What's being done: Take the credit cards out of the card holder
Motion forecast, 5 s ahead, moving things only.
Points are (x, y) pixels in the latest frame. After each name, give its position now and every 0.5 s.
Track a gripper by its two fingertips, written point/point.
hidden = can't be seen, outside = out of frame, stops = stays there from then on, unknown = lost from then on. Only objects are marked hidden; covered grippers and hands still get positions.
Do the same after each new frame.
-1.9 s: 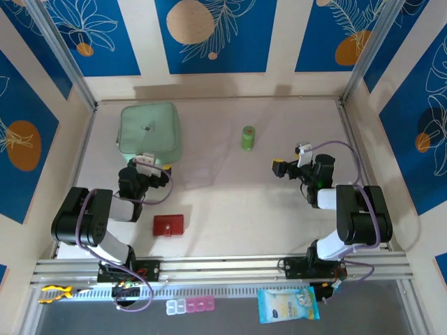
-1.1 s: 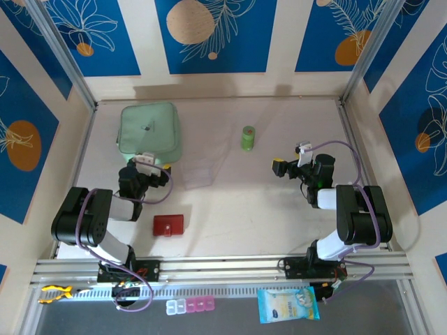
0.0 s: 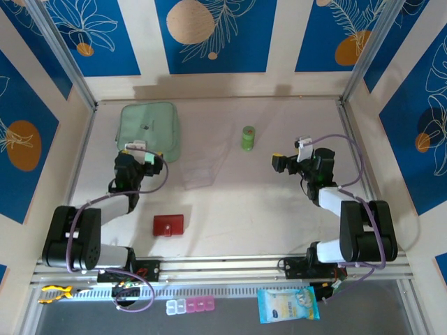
clear plastic card stand: (198, 175) (198, 175) (198, 175) (198, 175) (198, 175) (198, 176) (207, 173) (221, 169) (230, 166) stops
robot's left gripper: (132, 151)/(156, 154) (137, 153)/(161, 152) (139, 161)/(163, 158) (132, 166)/(156, 163) (128, 165)/(152, 161) stops
robot's right gripper: (275, 155)/(296, 149) (256, 157)/(274, 151) (228, 163)/(241, 161) (213, 170)/(221, 169) (207, 171)/(214, 170) (209, 173)/(213, 173) (214, 171)/(216, 171) (240, 166)/(242, 166) (242, 166)/(244, 166) stops

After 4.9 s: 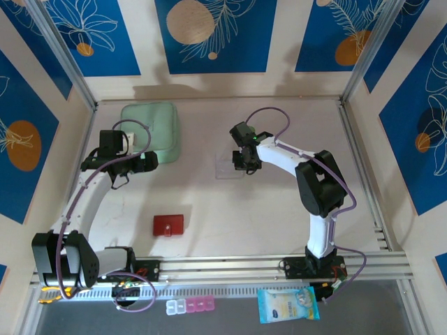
red card holder: (168, 225) (168, 225) (168, 225) (168, 225) (168, 226) (168, 228) (168, 228) (168, 228) (180, 221) (196, 211) (212, 204)
robot's left gripper: (128, 165)/(152, 161) (134, 169)/(157, 164) (154, 196)/(175, 190) (152, 202)/(169, 193) (148, 198)/(163, 188) (147, 201)/(165, 191) (149, 214)/(171, 207) (152, 228)/(177, 222) (159, 228)/(181, 223) (176, 216)/(195, 214) (203, 204)/(221, 203)
robot's right gripper: (241, 166)/(246, 166) (236, 162)/(243, 162) (216, 189)/(223, 187) (182, 235)/(187, 231) (176, 234)/(179, 231) (183, 210)/(187, 208) (196, 193)/(200, 191) (217, 186)/(222, 185) (224, 185)/(229, 185) (235, 183)/(240, 182) (252, 180)/(257, 180)

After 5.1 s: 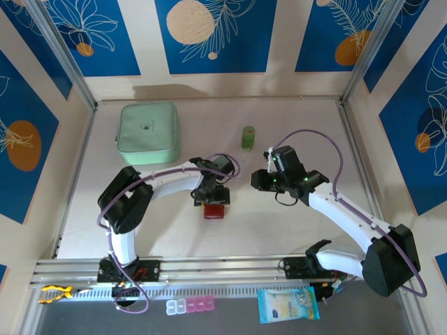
robot's left gripper: (205, 204)/(223, 204) (210, 205)/(230, 204) (209, 206)/(229, 203) (200, 202)/(214, 197) (194, 200)/(200, 198) (198, 200)/(200, 199) (209, 203)/(210, 203) (214, 207)/(216, 207) stops
robot's right gripper: (253, 180)/(258, 180) (255, 181)/(261, 182) (245, 188)/(252, 189) (233, 197)/(239, 198) (222, 200)/(229, 200) (221, 204)/(229, 205) (223, 205)/(227, 205) (225, 204)/(226, 204) (241, 204)/(241, 204) (236, 203)/(241, 203) (233, 206)/(237, 206)

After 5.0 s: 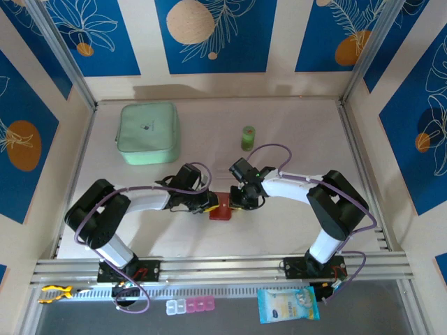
robot's left gripper: (215, 207)/(218, 205) (208, 201)/(214, 198) (200, 195)/(208, 193) (198, 196)/(206, 193) (198, 197)/(205, 195) (200, 201)/(203, 200) (201, 206)/(203, 206) (204, 207)/(205, 207) stops
robot's right gripper: (233, 206)/(237, 206) (238, 203)/(239, 204) (241, 199)/(242, 199) (233, 193)/(234, 193) (225, 193)/(226, 193) (230, 194)/(231, 194) (245, 198)/(246, 198) (251, 203)/(252, 203) (253, 202)/(259, 201) (249, 192)/(258, 191) (233, 201)/(254, 200)

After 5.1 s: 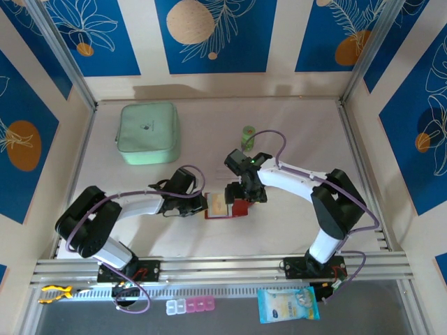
robot's left gripper: (205, 208)/(206, 208) (205, 209)/(206, 208) (205, 209)/(207, 208) (207, 209)/(208, 208) (207, 203)/(210, 202) (209, 203)/(213, 202) (213, 205)/(216, 204) (211, 208)/(214, 207) (211, 208)/(214, 207) (210, 208)/(213, 208) (213, 202)/(216, 201)
robot's right gripper: (234, 202)/(256, 200) (237, 205)/(258, 202) (237, 205)/(259, 202) (238, 205)/(261, 202) (239, 206)/(261, 203) (241, 204)/(262, 202) (230, 197)/(244, 198) (225, 203)/(233, 204) (225, 204)/(232, 205) (228, 204)/(234, 205) (229, 201)/(235, 202)

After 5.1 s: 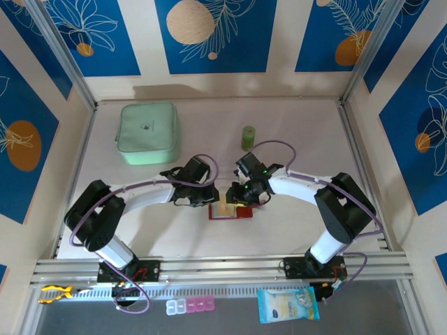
gold credit card: (227, 205) (227, 205) (225, 206) (225, 206) (225, 206) (226, 206) (226, 205) (228, 205) (232, 204) (234, 194) (234, 181)
robot's left gripper: (215, 201)/(217, 200) (216, 206)/(218, 205) (213, 206)/(215, 206) (213, 206)/(214, 205) (213, 206)/(214, 205) (215, 204)/(217, 204) (215, 208)/(217, 208) (215, 208)/(217, 208) (215, 208)/(217, 208) (214, 201)/(217, 200) (202, 192)/(209, 191)
robot's right gripper: (229, 202)/(236, 203) (233, 204)/(238, 205) (229, 202)/(233, 204) (226, 206)/(231, 207) (229, 204)/(233, 205) (231, 202)/(236, 203) (230, 203)/(234, 205) (230, 204)/(232, 205) (235, 202)/(236, 202) (240, 196)/(241, 196) (237, 166)/(238, 166)

